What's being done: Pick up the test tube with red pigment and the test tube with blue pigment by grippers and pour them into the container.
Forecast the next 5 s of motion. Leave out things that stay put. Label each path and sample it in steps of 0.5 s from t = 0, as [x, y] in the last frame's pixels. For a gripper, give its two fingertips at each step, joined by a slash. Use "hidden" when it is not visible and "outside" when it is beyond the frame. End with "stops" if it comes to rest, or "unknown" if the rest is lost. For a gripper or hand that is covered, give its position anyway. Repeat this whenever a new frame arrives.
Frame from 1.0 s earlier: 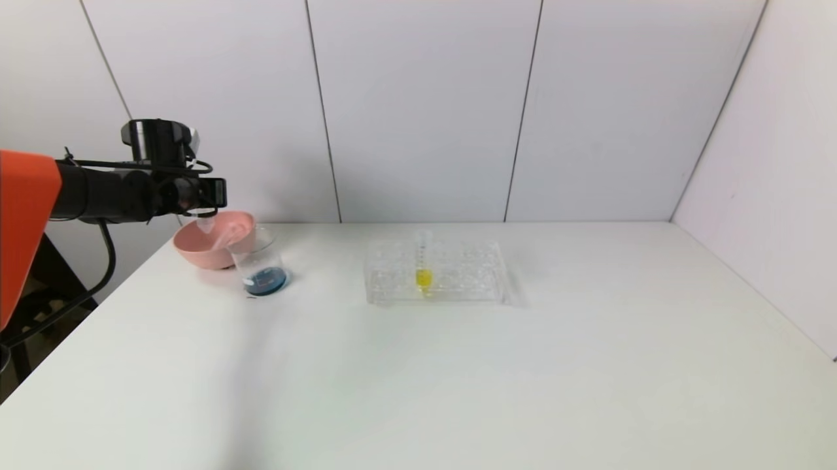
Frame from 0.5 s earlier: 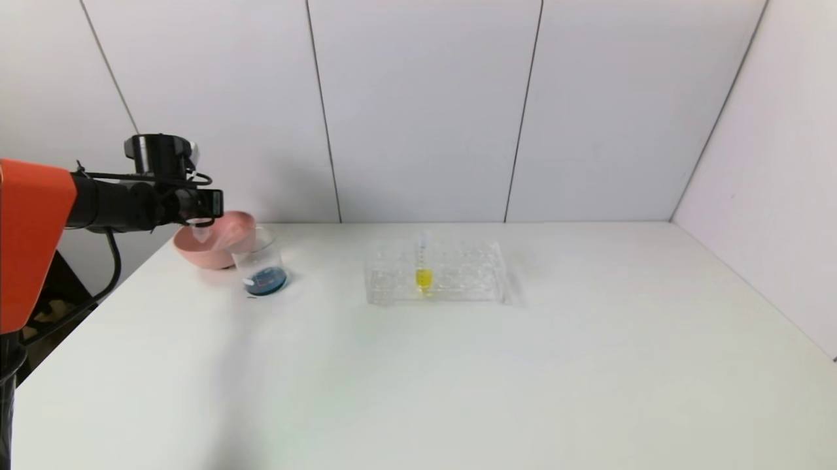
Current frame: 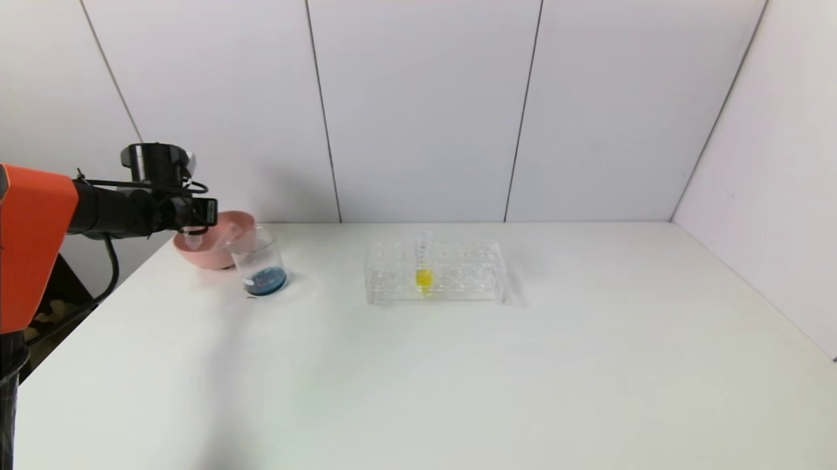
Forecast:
robot's left gripper: [188, 210]/[201, 210] [179, 208]/[210, 209] [171, 203]/[225, 205] [159, 124]/[224, 131] [56, 41]/[153, 74] outside outside outside outside outside outside

